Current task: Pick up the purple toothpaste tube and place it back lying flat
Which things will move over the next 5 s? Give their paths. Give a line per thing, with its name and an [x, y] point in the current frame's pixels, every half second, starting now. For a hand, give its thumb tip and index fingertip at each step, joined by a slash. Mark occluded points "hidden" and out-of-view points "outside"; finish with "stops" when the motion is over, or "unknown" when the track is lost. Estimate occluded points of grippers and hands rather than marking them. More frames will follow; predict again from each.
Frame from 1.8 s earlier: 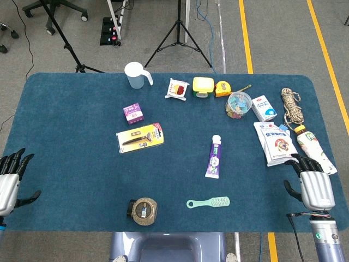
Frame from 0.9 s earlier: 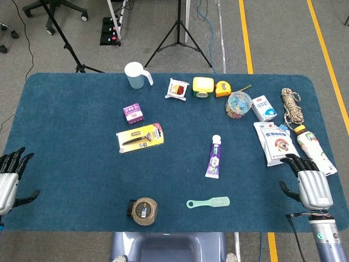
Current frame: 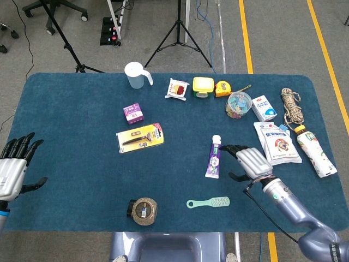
purple toothpaste tube: [214, 157] [214, 157] [214, 157] [212, 160] [209, 169] [208, 174] [208, 174] [209, 174] [210, 173] stops
left robot hand: [46, 178]/[43, 140] [45, 179]/[43, 141] [42, 180]/[39, 143] [36, 182]/[32, 145] [33, 183]/[28, 146] [31, 183]/[25, 147] [25, 184]/[19, 148] [20, 187]/[12, 149] [18, 188]/[10, 150] [20, 188]/[12, 150] [21, 188]/[14, 149]
right robot hand: [230, 174]/[219, 148] [229, 166]/[218, 145] [229, 163]/[219, 142] [223, 162]/[213, 143] [212, 169]/[200, 151] [204, 174]/[188, 152] [198, 176]/[180, 150] [198, 176]/[180, 150] [204, 175]/[187, 150] [208, 177]/[192, 152] [215, 179]/[198, 154]

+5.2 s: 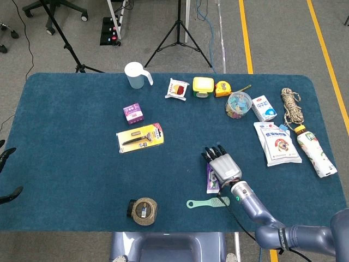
purple toothpaste tube: [212, 172] [213, 172] [217, 170] [225, 165] [226, 164] [226, 164] [226, 166] [226, 174] stops
left robot hand: [22, 187]/[16, 148] [22, 188]/[15, 149] [19, 189]/[12, 150] [20, 189]/[13, 150] [21, 189]/[14, 151] [16, 191]/[9, 152] [16, 191]/[9, 152] [15, 192]/[7, 153] [16, 191]/[9, 152] [15, 189]/[7, 150] [15, 188]/[7, 149]
right robot hand: [219, 179]/[202, 154] [210, 180]/[193, 157] [213, 179]/[198, 155] [229, 171]/[215, 147] [231, 172]/[218, 143] [222, 172]/[210, 143] [223, 176]/[212, 150] [218, 187]/[204, 159] [219, 186]/[207, 160] [221, 183]/[211, 162] [225, 180]/[217, 162]

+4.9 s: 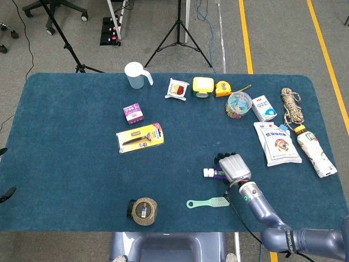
purple toothpaste tube: [226, 174] [227, 173] [227, 170] [227, 168] [227, 168] [226, 167] [226, 166] [225, 168] [224, 170] stops
left robot hand: [15, 188]/[7, 148] [14, 188]/[6, 149] [13, 189]/[5, 149] [12, 189]/[3, 150] [11, 190]/[2, 151] [9, 191]/[1, 152] [9, 191]/[0, 152] [8, 192]/[0, 153] [8, 192]/[0, 153] [12, 192]/[3, 152] [19, 193]/[13, 153]
right robot hand: [224, 181]/[215, 163] [230, 179]/[221, 162] [230, 176]/[222, 160] [230, 174]/[222, 159] [228, 174]/[220, 159] [228, 173]/[221, 160] [227, 173]/[222, 161] [226, 172]/[223, 163] [224, 174]/[222, 165] [224, 176]/[222, 167] [222, 176]/[221, 166]

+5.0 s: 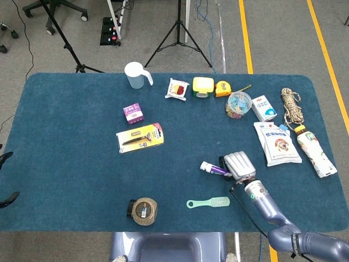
purple toothpaste tube: [222, 172] [214, 173] [206, 173] [203, 175] [198, 174] [196, 174] [192, 174] [190, 174] [192, 171] [196, 170] [197, 170]
left robot hand: [19, 193]/[13, 153] [65, 188]/[71, 149] [127, 181]/[130, 140] [149, 156]/[160, 135] [168, 154]/[178, 139] [183, 148]/[191, 134] [191, 142]/[198, 132] [196, 142]/[203, 132] [196, 141]/[203, 131] [198, 142]/[204, 129] [199, 140]/[205, 126]
right robot hand: [222, 176]/[221, 166] [215, 177]/[214, 167] [207, 177]/[208, 167] [201, 177]/[204, 168] [196, 177]/[200, 168] [194, 176]/[197, 167] [190, 177]/[194, 168] [187, 176]/[190, 167] [189, 174]/[192, 164] [191, 171]/[195, 163] [191, 171]/[196, 163]

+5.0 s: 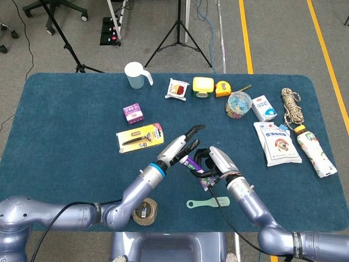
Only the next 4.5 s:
purple toothpaste tube: [197, 170] [197, 170] [199, 171] [200, 171] [204, 170] [207, 171] [206, 158] [206, 152] stops
left robot hand: [199, 140]/[205, 126] [200, 141]/[207, 128] [202, 143]/[207, 129] [203, 145]/[208, 129] [191, 135]/[195, 117] [151, 130]/[156, 107] [119, 136]/[123, 110] [95, 141]/[95, 113] [72, 150]/[61, 116] [53, 170]/[34, 135]
right robot hand: [191, 171]/[196, 163] [192, 171]/[196, 163] [193, 171]/[197, 163] [193, 171]/[197, 163] [198, 171]/[203, 163] [203, 173]/[206, 163] [211, 168]/[204, 149] [223, 155]/[213, 142] [244, 147]/[236, 140] [271, 155]/[265, 147]

